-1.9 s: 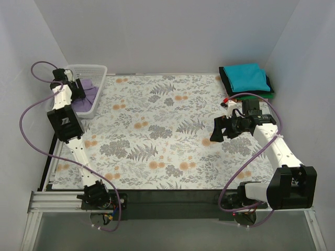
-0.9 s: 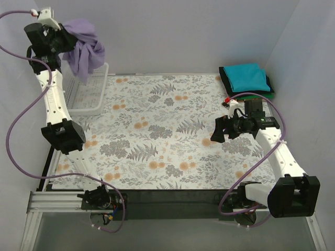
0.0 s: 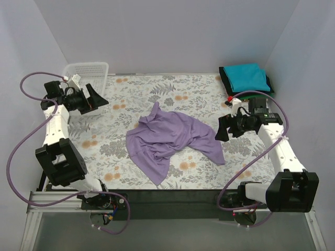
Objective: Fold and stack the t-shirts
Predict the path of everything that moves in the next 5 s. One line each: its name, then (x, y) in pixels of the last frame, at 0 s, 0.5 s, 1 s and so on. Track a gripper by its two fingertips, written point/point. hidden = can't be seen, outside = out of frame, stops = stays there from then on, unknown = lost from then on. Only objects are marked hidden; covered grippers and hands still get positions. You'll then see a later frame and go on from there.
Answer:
purple t-shirt: (169, 139) (169, 139) (169, 139) (163, 132) (160, 128) (160, 128) (160, 128) (160, 128) (162, 128) stops
robot's left gripper: (104, 109)/(108, 94) (131, 146)/(142, 143) (130, 150)/(139, 150) (126, 127)/(126, 127) (117, 115)/(125, 113) (116, 145)/(126, 143) (116, 151)/(126, 149) (122, 149)/(122, 149) (117, 142)/(117, 142) (119, 143)/(119, 143) (121, 144)/(121, 144)
robot's right gripper: (216, 137)/(228, 131) (216, 148)/(226, 142) (215, 150)/(222, 146) (222, 145)/(222, 145) (222, 128)/(228, 124) (223, 144)/(228, 140) (221, 155)/(226, 149) (224, 147)/(224, 147) (240, 120)/(240, 120) (219, 124)/(224, 117) (199, 146)/(201, 140)

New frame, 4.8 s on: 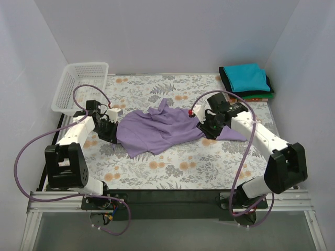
purple t-shirt: (164, 129) (164, 129) (164, 129) (163, 129) (170, 130) (169, 125) (161, 117) (161, 117) (161, 117) (161, 117) (164, 120)
robot's left gripper: (121, 143)/(121, 143) (122, 143)/(122, 143) (122, 143)/(122, 143) (122, 143)/(122, 143) (116, 123)/(116, 123) (113, 96)/(113, 96) (108, 92)/(108, 92) (111, 96)/(111, 96) stops
robot's right gripper: (207, 138)/(210, 133) (195, 147)/(198, 140) (192, 138)/(196, 131) (194, 128)/(194, 128) (205, 132)/(205, 132) (195, 108)/(195, 108) (194, 108)/(194, 107) (174, 142)/(175, 139) (168, 135)/(171, 129) (167, 132)/(169, 129) (170, 128)/(170, 128)

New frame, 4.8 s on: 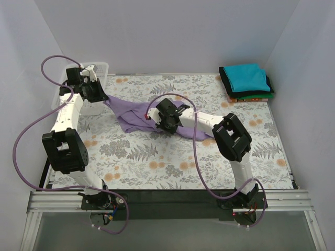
purple t-shirt: (161, 117) (168, 127) (172, 129) stops
robot's left gripper: (111, 96)/(111, 96) (111, 98)/(111, 98) (114, 101)/(114, 101) stops
robot's right gripper: (169, 131)/(169, 131) (180, 134)/(180, 134) (194, 125)/(199, 119) (192, 120)/(196, 117) (185, 138)/(190, 132) (187, 138)/(191, 132) (189, 139)/(192, 136) (192, 136)/(194, 132) (191, 137)/(195, 131) (191, 138)/(193, 135) (193, 134)/(193, 134)

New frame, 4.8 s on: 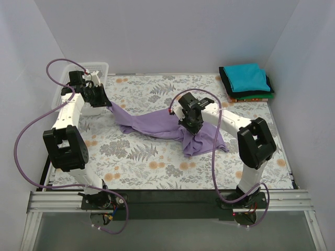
purple t-shirt: (172, 129) (172, 129) (172, 129) (172, 129) (172, 129) (172, 129) (172, 129) (172, 129) (177, 118) (183, 106) (179, 103)
robot's left gripper: (115, 103)/(115, 103) (115, 103)/(115, 103) (115, 103)/(115, 103) (115, 103)/(115, 103) (115, 103)/(115, 103) (115, 104)/(115, 104) (115, 104)/(115, 104) (115, 104)/(115, 104) (115, 104)/(115, 104) (105, 84)/(105, 84) (87, 77)/(87, 77)
robot's right gripper: (193, 133)/(193, 133) (194, 135)/(198, 131) (191, 142)/(197, 139) (186, 141)/(193, 139) (187, 137)/(194, 137) (186, 133)/(191, 132) (189, 135)/(193, 135) (189, 131)/(192, 131) (189, 132)/(191, 132) (214, 98)/(214, 98) (272, 79)/(272, 79)

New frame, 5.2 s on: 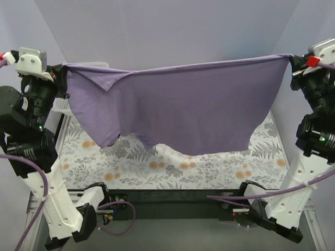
purple t-shirt: (175, 105) (172, 88) (167, 33) (163, 84) (167, 94) (167, 118) (165, 121) (165, 122) (163, 129) stops
robot's left gripper: (71, 63)/(71, 63) (88, 40)/(88, 40) (74, 13)/(74, 13) (108, 96)/(108, 96) (111, 108)/(111, 108) (110, 157)/(115, 158) (111, 139)/(117, 138) (120, 143)/(122, 142) (114, 164)/(116, 163) (115, 140)/(120, 139) (122, 89)/(127, 84)
robot's right gripper: (294, 53)/(294, 53) (254, 31)/(254, 31) (270, 2)/(270, 2) (229, 76)/(229, 76) (232, 88)/(232, 88) (234, 147)/(239, 134) (230, 142)/(232, 135) (224, 144)/(227, 140) (230, 151)/(233, 146) (227, 138)/(232, 130) (216, 85)/(224, 81)

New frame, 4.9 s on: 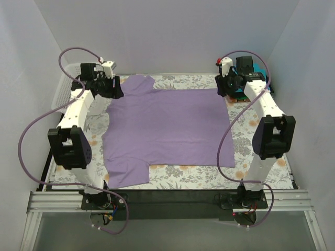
robot's left gripper: (120, 96)/(126, 92) (124, 91)/(130, 85) (125, 89)/(130, 84) (125, 93)/(130, 88) (125, 96)/(131, 90) (125, 96)/(131, 90) (124, 95)/(130, 89) (123, 93)/(129, 87) (121, 91)/(128, 84) stops
robot's right gripper: (218, 93)/(226, 88) (216, 88)/(225, 86) (217, 88)/(224, 87) (216, 88)/(224, 87) (216, 87)/(223, 87) (216, 87)/(223, 87) (219, 87)/(219, 87) (219, 87)/(219, 87) (220, 82)/(220, 82) (217, 82)/(224, 81) (216, 86)/(223, 86)

